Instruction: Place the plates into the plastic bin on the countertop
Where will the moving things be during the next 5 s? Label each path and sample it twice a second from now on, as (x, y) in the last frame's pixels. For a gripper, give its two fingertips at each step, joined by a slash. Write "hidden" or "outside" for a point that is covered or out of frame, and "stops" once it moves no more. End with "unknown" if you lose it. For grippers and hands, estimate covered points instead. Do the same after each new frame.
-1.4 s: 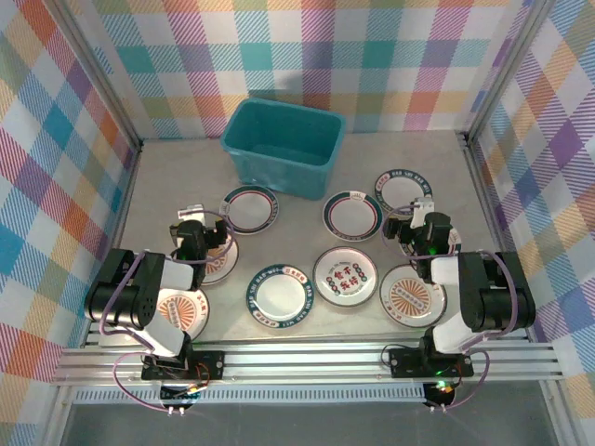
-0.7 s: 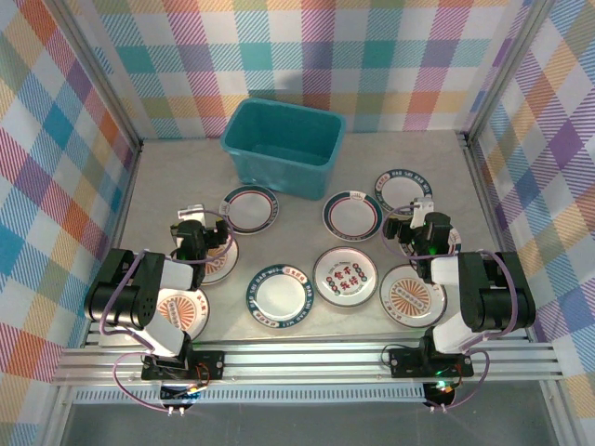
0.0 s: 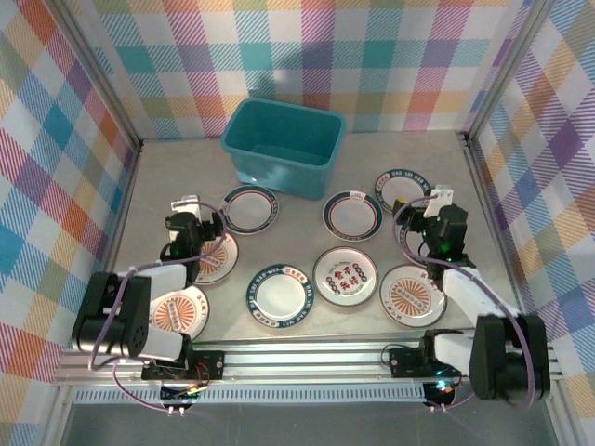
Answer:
green and red rimmed plate: (352, 216) (352, 216) (352, 216) (352, 216) (352, 216) (352, 216) (353, 215) (353, 215) (354, 214) (358, 211) (373, 200)
robot's left gripper: (182, 215)/(214, 211) (187, 166)/(219, 154) (245, 179)/(270, 156) (270, 176)/(291, 154) (292, 175)/(306, 160) (295, 181)/(312, 164) (281, 168)/(302, 151) (241, 171)/(264, 153) (216, 170)/(244, 155) (195, 154)/(228, 144) (210, 144)/(237, 135)
robot's right gripper: (402, 200)/(434, 201) (397, 211)/(425, 221) (385, 226)/(407, 239) (377, 235)/(398, 250) (375, 227)/(394, 243) (373, 216)/(383, 225) (376, 217)/(386, 226) (369, 228)/(379, 235) (373, 227)/(375, 228) (381, 219)/(381, 219) (402, 204)/(403, 205)

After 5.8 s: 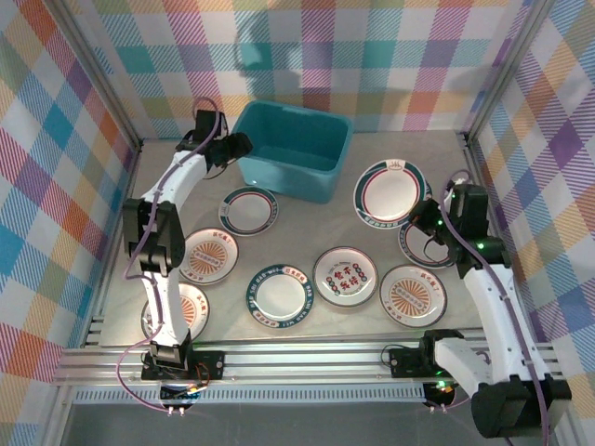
teal plastic bin: (293, 151) (312, 156) (323, 159) (322, 160) (322, 161) (323, 162) (325, 163) (330, 166) (334, 171) stops
green and red rimmed plate: (390, 193) (395, 189) (396, 183) (393, 178) (389, 180) (390, 180) (391, 179) (391, 178) (382, 166) (348, 149) (324, 150)
robot's left gripper: (236, 154)/(249, 146) (254, 163)/(266, 155) (267, 175)/(278, 164) (275, 181)/(287, 170) (255, 159)/(284, 147) (251, 160)/(277, 157) (262, 171)/(277, 167) (272, 181)/(283, 176) (282, 191)/(292, 186) (282, 193)/(292, 188) (277, 191)/(285, 188)
robot's right gripper: (415, 208)/(416, 209) (423, 203)/(423, 203) (423, 203)/(423, 203) (421, 195)/(421, 195) (418, 196)/(418, 196) (418, 194)/(419, 195) (420, 195)/(420, 195) (421, 196)/(421, 196) (417, 190)/(417, 190) (376, 146)/(377, 146) (355, 149)/(355, 149)

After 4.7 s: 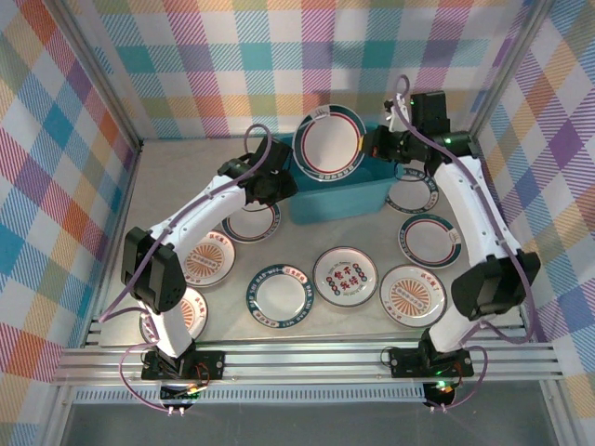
teal plastic bin: (336, 174) (333, 176) (331, 181) (330, 181) (324, 182) stops
green and red rimmed plate: (329, 143) (320, 154) (307, 173) (305, 180) (305, 192) (305, 195) (306, 198) stops
robot's left gripper: (279, 193)/(289, 188) (271, 189)/(280, 186) (261, 184)/(281, 177) (247, 177)/(272, 169) (223, 186)/(249, 177) (212, 199)/(239, 190) (199, 204)/(227, 197) (191, 213)/(217, 208) (206, 215)/(226, 212) (215, 216)/(231, 213) (220, 214)/(229, 211)
robot's right gripper: (362, 145)/(363, 145) (348, 151)/(349, 151) (333, 167)/(334, 167) (328, 176)/(329, 176) (325, 188)/(325, 188) (319, 190)/(327, 190) (312, 183)/(339, 185) (325, 165)/(356, 165) (347, 193)/(380, 192) (357, 203)/(389, 203) (357, 204)/(388, 204)

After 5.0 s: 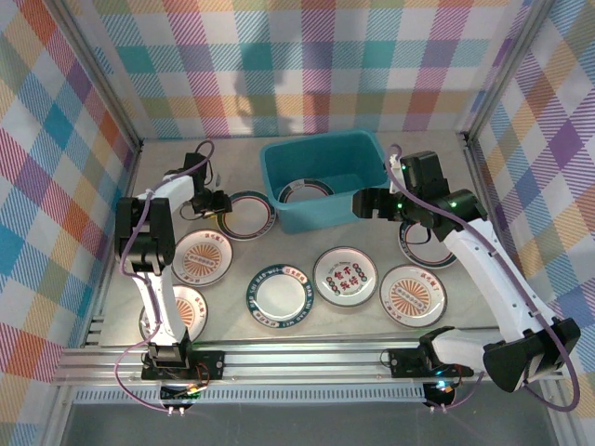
green and red rimmed plate: (245, 215) (238, 209) (230, 203) (229, 176) (255, 158) (288, 160) (300, 159) (315, 156) (325, 135) (316, 150) (308, 173)
robot's left gripper: (220, 214)/(229, 211) (223, 212)/(227, 211) (212, 199)/(214, 199) (189, 172)/(189, 172) (223, 155)/(223, 155) (257, 159)/(257, 159) (257, 162)/(259, 161) (247, 164)/(267, 157) (227, 166)/(253, 158) (213, 190)/(240, 180) (210, 196)/(237, 186)
robot's right gripper: (357, 204)/(388, 204) (358, 205)/(388, 206) (358, 202)/(388, 203) (347, 198)/(372, 199) (325, 184)/(339, 183) (319, 179)/(330, 180) (322, 178)/(324, 178) (337, 176)/(338, 176) (356, 148)/(357, 148) (340, 158)/(340, 158) (331, 173)/(332, 173)

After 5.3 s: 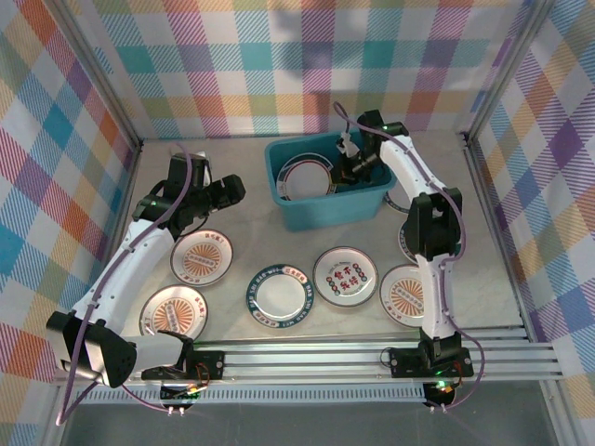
green and red rimmed plate: (306, 181) (305, 193) (307, 198) stops
orange sunburst plate: (202, 257) (202, 257) (202, 257) (202, 257) (202, 257) (202, 257) (211, 254) (217, 253) (220, 246) (223, 237) (227, 228)
robot's left gripper: (211, 197)/(237, 187) (211, 205)/(237, 196) (207, 218)/(235, 210) (181, 241)/(211, 227) (158, 257)/(189, 242) (168, 265)/(198, 256) (182, 264)/(209, 254) (191, 265)/(213, 257) (202, 261)/(209, 258) (205, 248)/(208, 247) (200, 229)/(200, 229)
robot's right gripper: (331, 184)/(331, 184) (328, 195)/(331, 196) (318, 189)/(342, 192) (325, 167)/(353, 169) (335, 199)/(363, 200) (337, 214)/(364, 216) (338, 216)/(365, 218) (339, 215)/(367, 218) (340, 215)/(368, 218) (341, 214)/(368, 218) (335, 202)/(361, 206)

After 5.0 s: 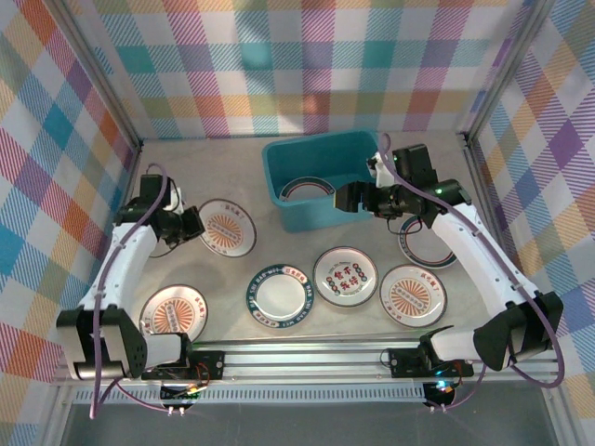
orange sunburst plate: (227, 228) (242, 182) (279, 174) (293, 180) (295, 184) (300, 174) (308, 156) (306, 176) (304, 187) (305, 192) (308, 193)
robot's left gripper: (200, 230)/(200, 230) (209, 184)/(209, 184) (245, 181)/(245, 181) (262, 188)/(262, 188) (259, 193)/(266, 190) (231, 177)/(258, 169) (231, 186)/(257, 177) (228, 188)/(254, 180) (228, 190)/(254, 182) (228, 193)/(253, 185) (224, 204)/(251, 199)
robot's right gripper: (336, 202)/(362, 207) (323, 194)/(337, 199) (316, 190)/(325, 194) (317, 190)/(321, 192) (320, 192)/(320, 192) (320, 165)/(321, 166) (329, 160)/(330, 161) (326, 178)/(327, 179) (323, 188)/(324, 188) (319, 192)/(327, 195) (311, 179)/(335, 184)

